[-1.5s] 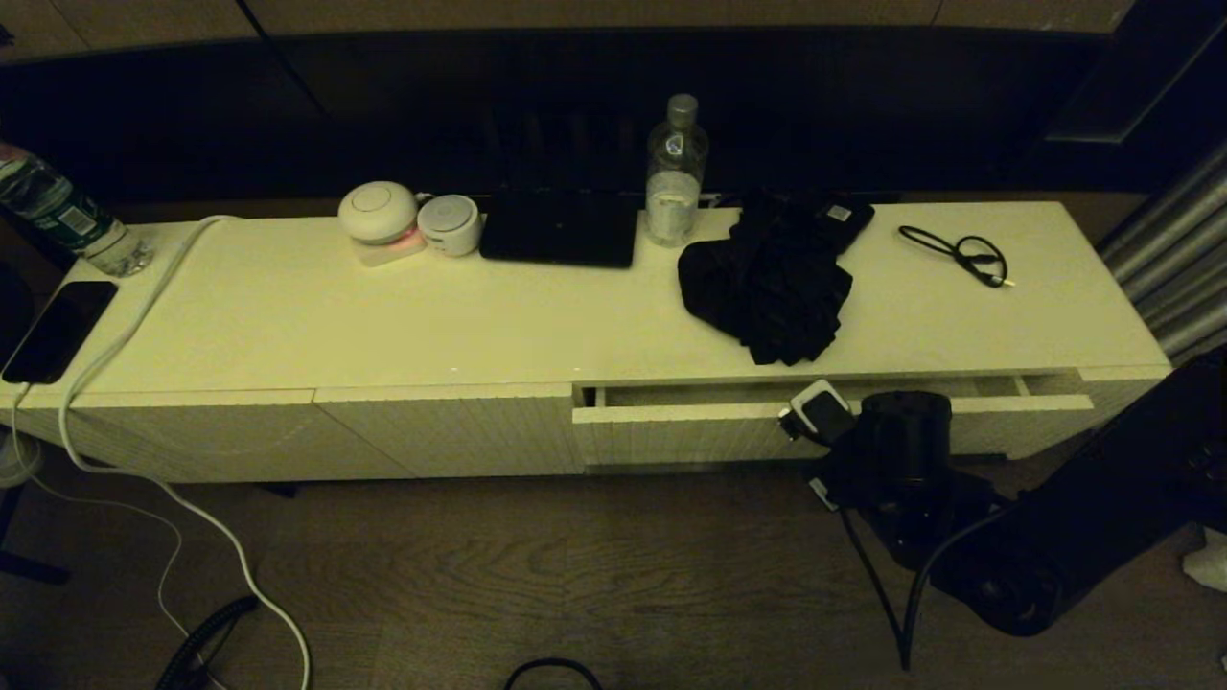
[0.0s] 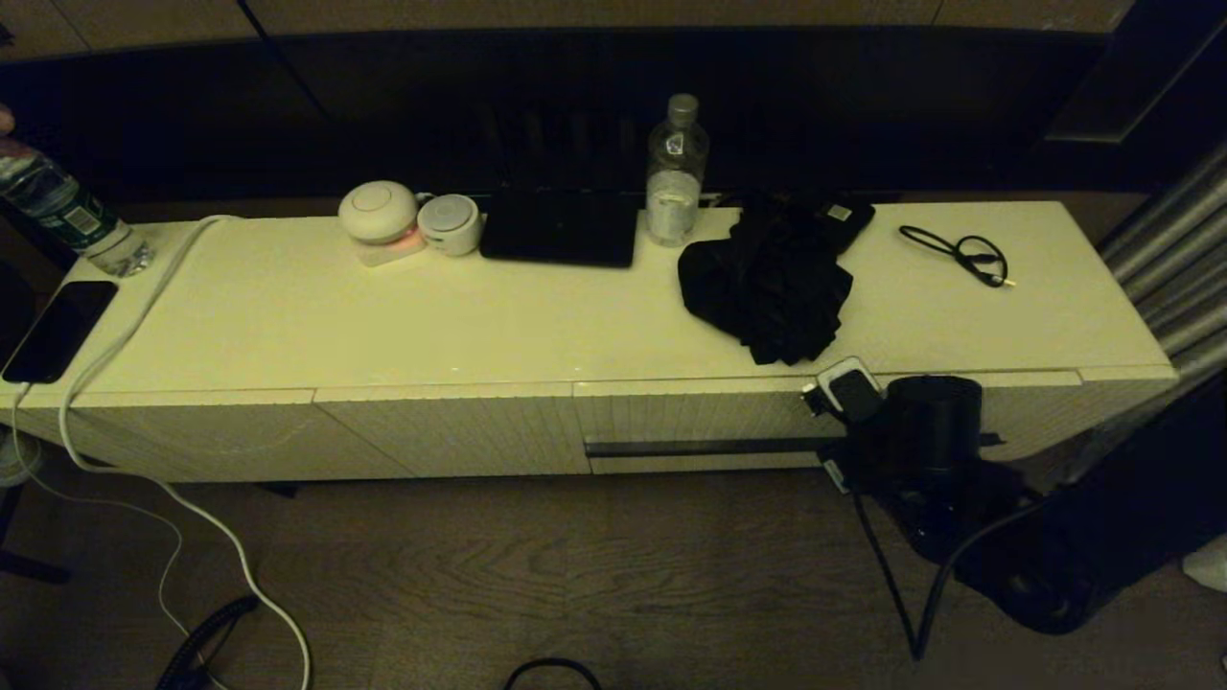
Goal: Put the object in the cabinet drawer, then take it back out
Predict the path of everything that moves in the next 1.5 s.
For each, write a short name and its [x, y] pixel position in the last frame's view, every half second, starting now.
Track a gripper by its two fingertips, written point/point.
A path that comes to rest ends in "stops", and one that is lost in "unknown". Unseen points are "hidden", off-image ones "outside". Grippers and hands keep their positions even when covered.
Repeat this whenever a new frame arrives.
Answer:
robot's right gripper: [846, 418]/[848, 417] [1017, 406]/[1020, 405] outside outside

